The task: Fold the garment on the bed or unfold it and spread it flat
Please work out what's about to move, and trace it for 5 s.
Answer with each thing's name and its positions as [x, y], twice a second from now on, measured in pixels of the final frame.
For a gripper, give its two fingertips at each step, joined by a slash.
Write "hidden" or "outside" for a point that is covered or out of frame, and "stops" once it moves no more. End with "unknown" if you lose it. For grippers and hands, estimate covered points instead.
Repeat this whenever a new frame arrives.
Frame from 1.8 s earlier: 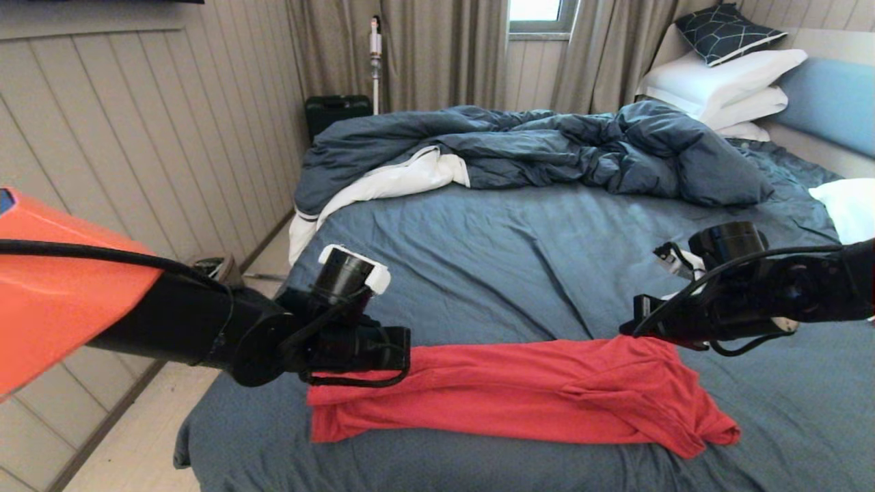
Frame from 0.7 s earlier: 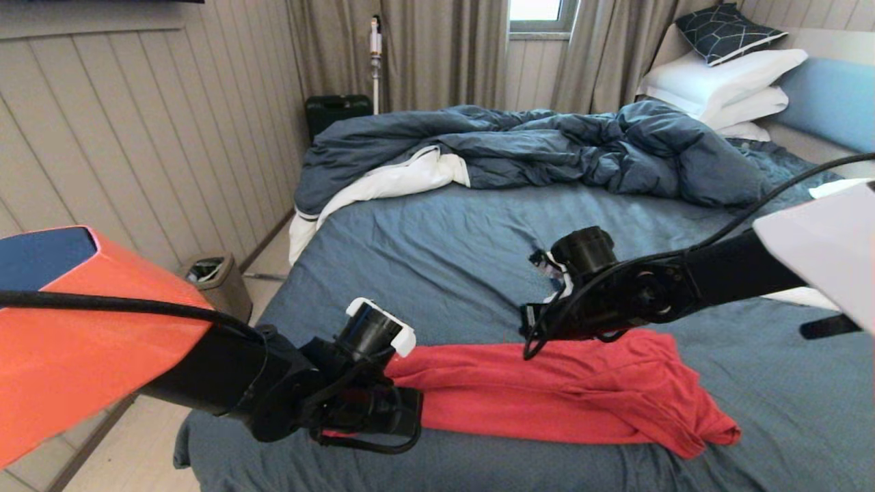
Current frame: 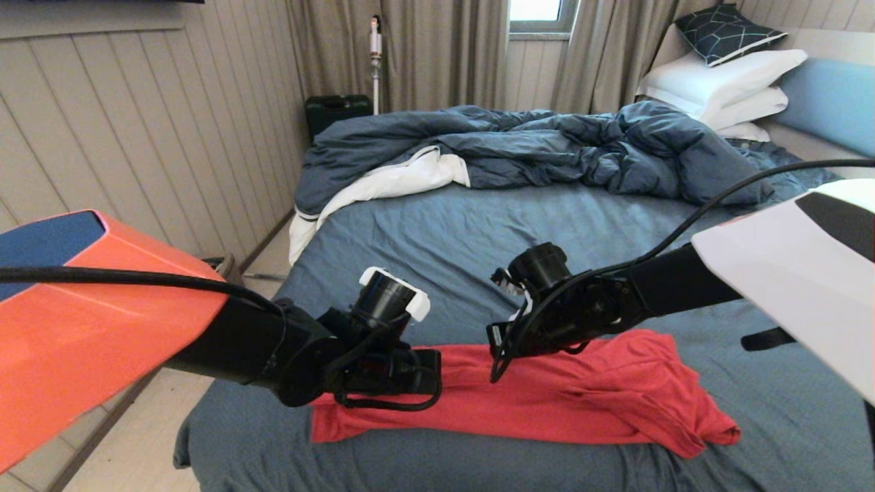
robot's left gripper: [427, 370]/[428, 370] [425, 386]/[427, 386] [425, 365]/[426, 365] [420, 371]/[421, 371] [411, 390]/[412, 390] [404, 393]/[405, 393] [368, 338]/[369, 338] [281, 342]/[283, 341] [271, 353]/[273, 352] [274, 359]/[275, 359] [274, 361]/[276, 361]
robot's right gripper: [501, 344]/[502, 344] [497, 363]/[499, 362] [508, 393]/[510, 392] [509, 387]/[511, 387] [513, 378]/[515, 377] [521, 363]/[523, 362] [576, 330]/[578, 330] [664, 345]/[666, 346] [685, 355]/[694, 356] [679, 371]/[721, 373] [651, 368]/[702, 372]

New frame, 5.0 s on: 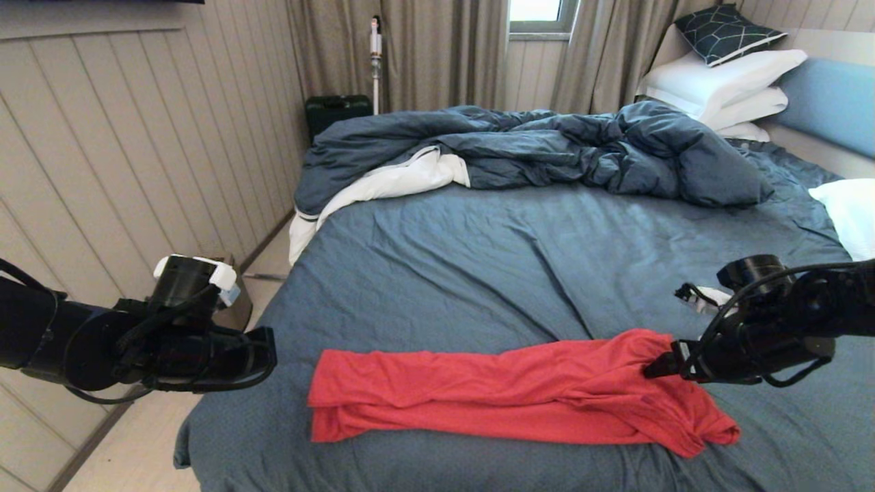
red T-shirt: [530, 396] [528, 395] [529, 394] [563, 390] [618, 385] [678, 381] [665, 379] [618, 383] [592, 388] [582, 390] [573, 393]
robot's left gripper: [274, 361]/[276, 361] [275, 363]/[276, 362] [277, 366]/[278, 366] [278, 368]/[279, 367] [279, 369]/[280, 368] [280, 369]/[281, 369] [280, 369]/[281, 369] [279, 370]/[280, 369] [285, 374]/[286, 374] stops
robot's right gripper: [651, 368]/[702, 372] [623, 376]/[676, 378] [643, 377]/[662, 378] [694, 366]/[698, 367] [770, 350]/[775, 351] [845, 334]/[850, 335] [747, 313]/[752, 314] [624, 322]/[627, 322] [554, 338]/[558, 337] [513, 341]/[522, 337] [495, 345]/[531, 330]

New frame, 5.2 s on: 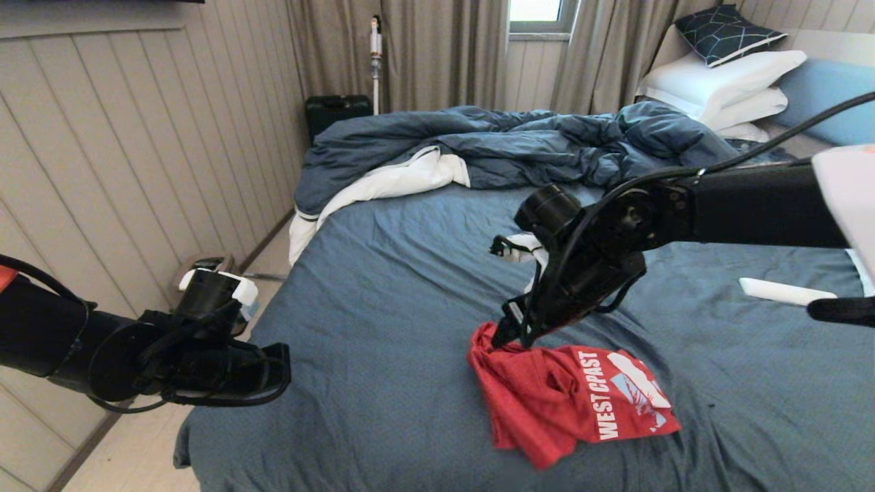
robot's right gripper: [503, 337]/[545, 321] [585, 340]/[608, 334] [578, 363]/[580, 362] [542, 360]/[543, 360] [478, 347]/[480, 346] [471, 363]/[472, 362] [499, 365]/[500, 364] [509, 384]/[511, 383] [495, 385]/[497, 384] [485, 402]/[486, 401] [496, 409]/[498, 408]

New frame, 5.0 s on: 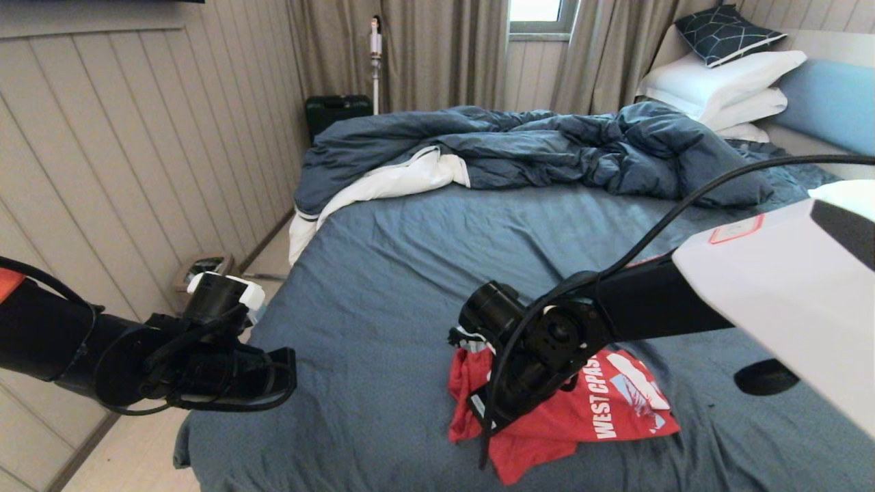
robot's left gripper: [294, 382]/[295, 381] [294, 382]/[295, 381] [289, 369]/[291, 368] [224, 329]/[226, 329] outside outside outside outside outside outside outside
robot's right gripper: [496, 409]/[498, 408] [527, 436]/[529, 434] [570, 398]/[571, 397] [738, 368]/[741, 367] outside outside outside outside outside outside outside

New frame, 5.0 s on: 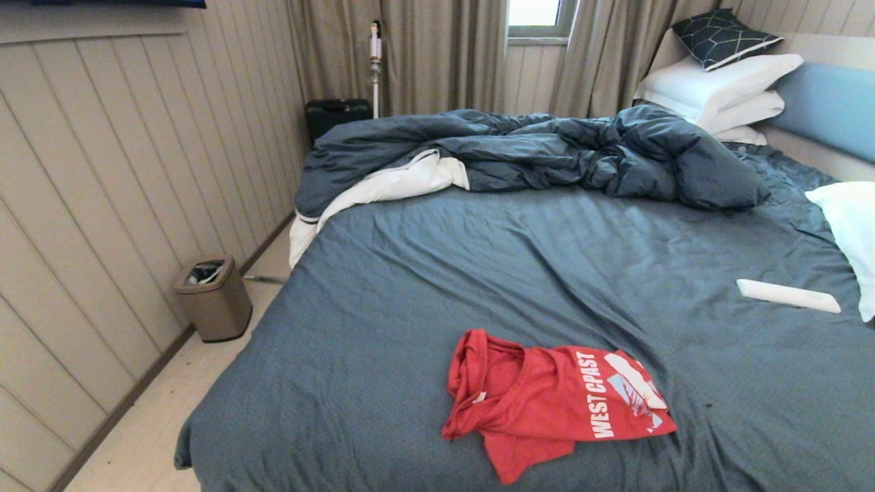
robot's right gripper: outside outside outside [806, 300]/[809, 300] [646, 299]/[649, 299] [547, 333]/[567, 327] [492, 360]/[538, 343] [463, 375]/[516, 351] [467, 390]/[522, 362] [480, 389]/[518, 369] [502, 381]/[505, 380]

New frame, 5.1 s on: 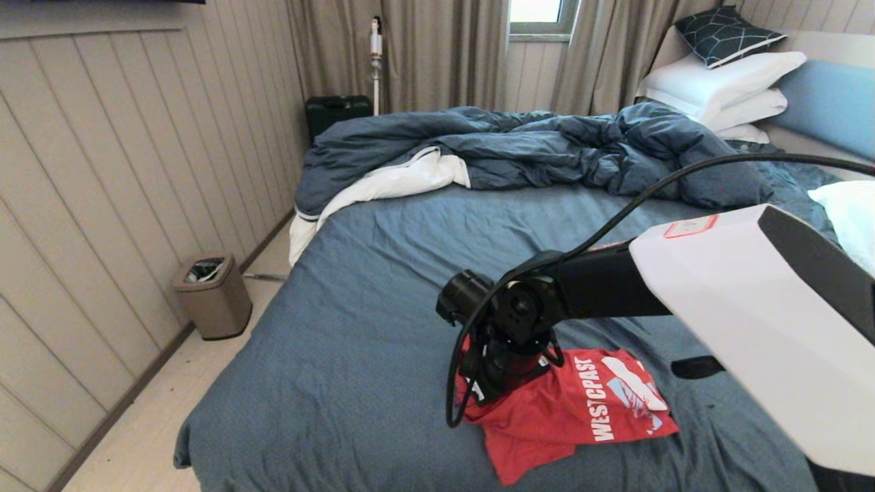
red T-shirt: [559, 400] [563, 393] [560, 396] [557, 400] [557, 400] [558, 400] [556, 396] [555, 390] [581, 372] [631, 359] [656, 364]
robot's right gripper: [503, 381]/[506, 379] [516, 360]/[519, 359] [507, 373]/[523, 365] [487, 377]/[530, 356] [481, 383]/[527, 360] [504, 372]/[506, 371] [504, 350]/[506, 349] [524, 315]/[526, 315] [627, 263]/[630, 262] [735, 265]/[737, 266] [803, 293]/[806, 293]

